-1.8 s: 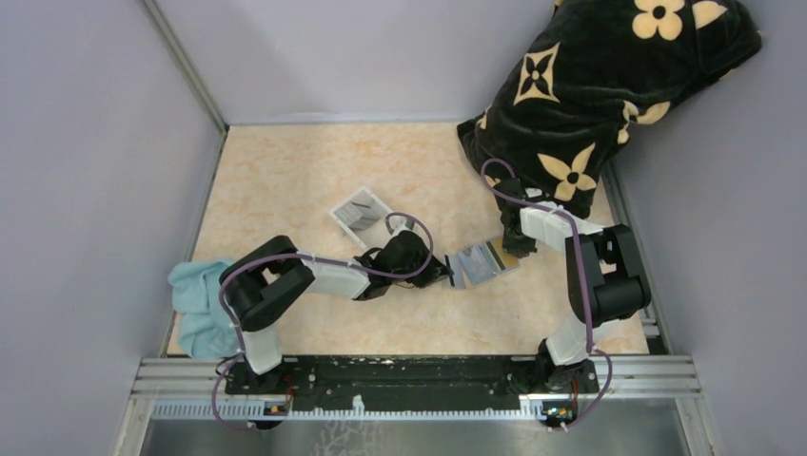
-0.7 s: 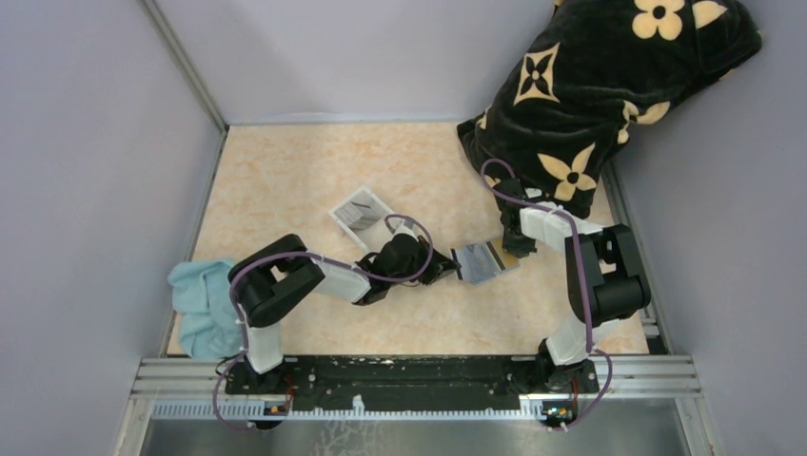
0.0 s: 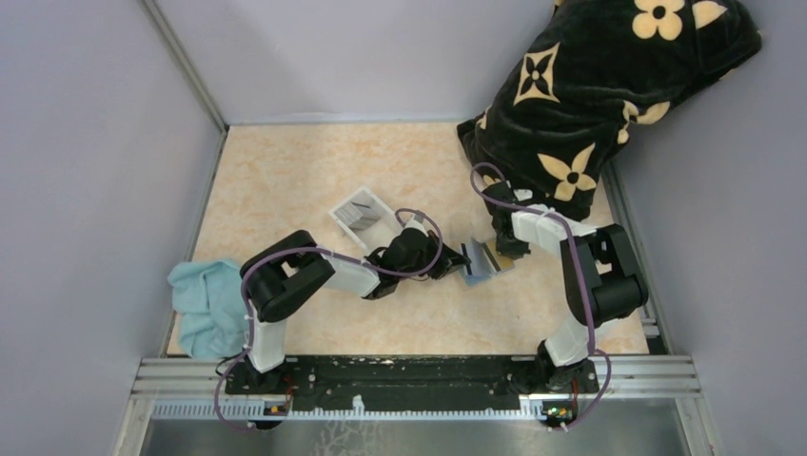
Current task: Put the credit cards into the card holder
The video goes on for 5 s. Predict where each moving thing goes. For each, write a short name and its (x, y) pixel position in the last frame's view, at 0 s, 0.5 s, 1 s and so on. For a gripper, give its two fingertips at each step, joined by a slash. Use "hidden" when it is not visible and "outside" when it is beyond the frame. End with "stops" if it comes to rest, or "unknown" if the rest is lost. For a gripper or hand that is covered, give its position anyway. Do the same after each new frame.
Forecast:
blue and beige card holder: (485, 262) (465, 267) (457, 269) stops
grey card with black stripe: (474, 258) (466, 263) (459, 266) (455, 267) (455, 267) (455, 267) (455, 268) (455, 268) (454, 269) (453, 269) (444, 262)
robot's left gripper: (469, 260)/(469, 260) (464, 265)/(464, 265) (453, 270)/(453, 270) (450, 270)/(450, 270) (450, 270)/(450, 270) (451, 270)/(451, 270) (451, 271)/(451, 271) (450, 272)/(450, 272) (448, 273)/(448, 273) (447, 272)/(447, 272) (438, 265)/(438, 265)
robot's right gripper: (514, 257)/(515, 257) (496, 263)/(496, 263) (486, 267)/(487, 267) (480, 262)/(493, 262) (483, 265)/(501, 264) (484, 265)/(502, 265) (481, 254)/(499, 254) (476, 247)/(493, 247) (474, 234)/(491, 235) (478, 238)/(481, 238) (481, 241)/(482, 241)

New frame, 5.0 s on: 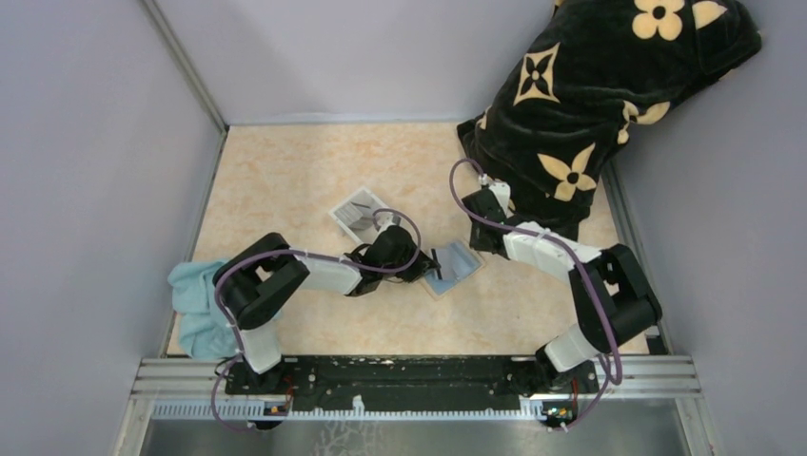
grey card with black stripe: (444, 262) (439, 265) (440, 273) (440, 278) (441, 276) (441, 277) (441, 277) (442, 277) (445, 275) (452, 272) (457, 273)
robot's left gripper: (437, 264)/(437, 264) (433, 266)/(433, 266) (436, 276)/(436, 276) (435, 280)/(435, 280) (436, 277)/(436, 277) (437, 278)/(437, 278) (437, 280)/(437, 280) (438, 279)/(438, 279) (441, 276)/(441, 276) (447, 274)/(447, 274) (449, 277)/(460, 269)
robot's right gripper: (482, 241)/(482, 241) (482, 255)/(483, 255) (484, 261)/(485, 261) stops

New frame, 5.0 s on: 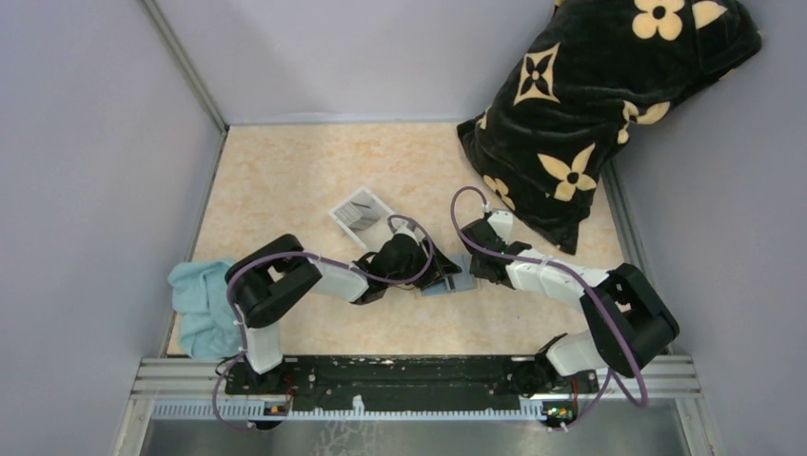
robot's left gripper: (448, 277)/(460, 269) (434, 276)/(452, 269) (426, 274)/(437, 271) (428, 274)/(428, 274) (441, 277)/(441, 277) (446, 274)/(446, 274) (444, 270)/(445, 270) (406, 245)/(425, 240) (357, 263)/(382, 245) (329, 280)/(351, 255) (317, 270)/(338, 246)
robot's right gripper: (482, 267)/(483, 267) (480, 267)/(481, 267) (480, 267)/(481, 267) (480, 267)/(481, 268) (480, 268)/(481, 268) (480, 267)/(481, 268) (481, 268)/(481, 268) (468, 256)/(492, 257) (420, 195)/(444, 190) (365, 190)/(383, 181) (350, 203)/(366, 195)

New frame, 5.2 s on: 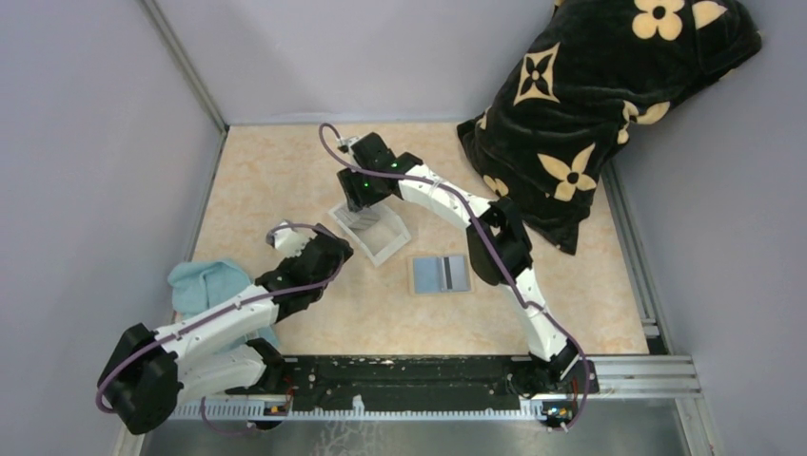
silver printed credit card: (362, 213) (361, 215) (359, 219) (359, 220) (362, 219) (373, 218) (396, 218) (421, 261) (422, 276) stops
robot's left gripper: (323, 264)/(344, 242) (333, 260)/(354, 239) (339, 260)/(359, 240) (335, 261)/(355, 242) (335, 262)/(355, 242) (333, 245)/(357, 228) (352, 222)/(375, 217) (392, 238)/(400, 245) (408, 264)/(413, 275) (414, 282)/(414, 282) (417, 275)/(417, 275)
robot's right gripper: (349, 210)/(365, 202) (347, 213)/(357, 209) (348, 213)/(354, 212) (348, 213)/(350, 212) (355, 210)/(356, 209) (376, 206)/(376, 206) (397, 207)/(398, 206) (430, 254)/(430, 253) (426, 264)/(426, 264) (423, 263)/(423, 262) (433, 264)/(448, 258)

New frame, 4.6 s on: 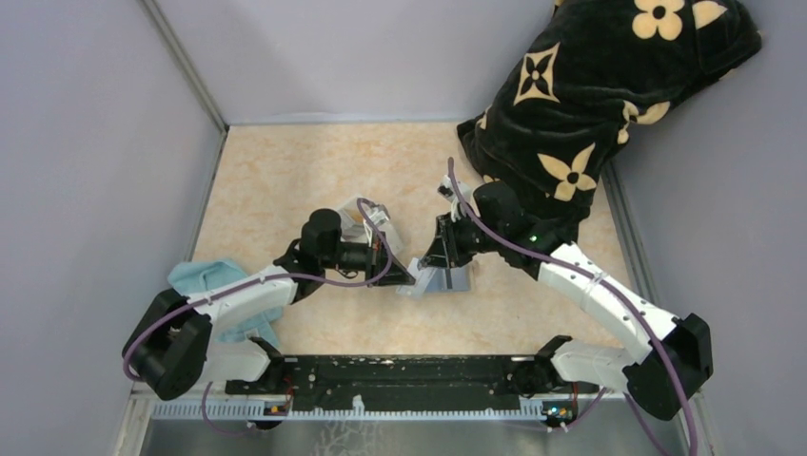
silver printed credit card: (415, 277) (421, 272) (426, 267) (431, 266) (436, 268) (443, 271) (449, 272) (445, 272) (447, 273) stops
robot's left gripper: (414, 280)/(414, 280) (417, 275)/(417, 275) (428, 267)/(428, 267) (429, 266)/(429, 266) (415, 272)/(419, 269) (406, 270)/(410, 268) (407, 275)/(407, 274) (409, 274)/(409, 274) (413, 275)/(413, 275) stops
robot's right gripper: (422, 261)/(427, 258) (433, 265)/(449, 260) (432, 266)/(441, 264) (435, 262)/(436, 262) (440, 264)/(441, 264) (452, 271)/(453, 271) (454, 268)/(454, 268) (450, 267)/(451, 267) (452, 268)/(452, 268) (455, 268)/(456, 268) (456, 273)/(457, 273)

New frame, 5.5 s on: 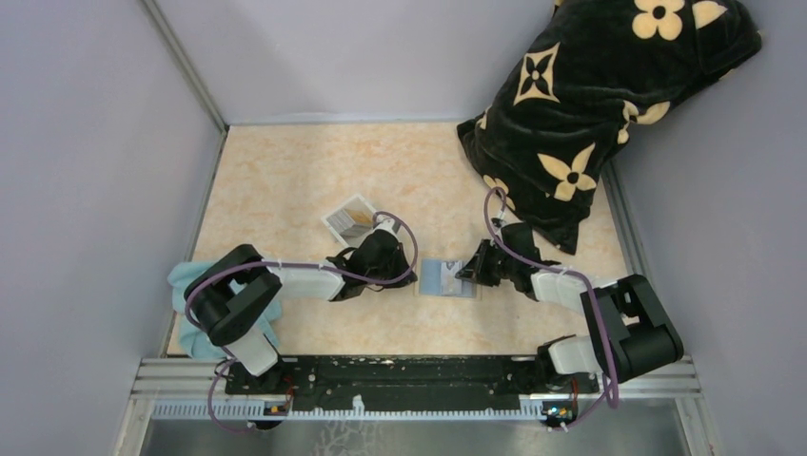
grey card with black stripe: (462, 280) (465, 280) (469, 282) (470, 282) (470, 282) (473, 282) stops
robot's left gripper: (417, 279)/(417, 279) (419, 280)/(419, 280) (422, 284)/(422, 284) (422, 285)/(422, 285) (423, 285)/(423, 285) (425, 286)/(425, 286) (427, 287)/(427, 287) (429, 290)/(429, 290) (429, 295)/(429, 295) stops
robot's right gripper: (458, 275)/(458, 275) (457, 276)/(457, 276) (464, 280)/(464, 280) (463, 282)/(464, 283) (457, 282)/(458, 282) (447, 278)/(460, 280) (443, 280)/(461, 280) (436, 282)/(460, 280) stops

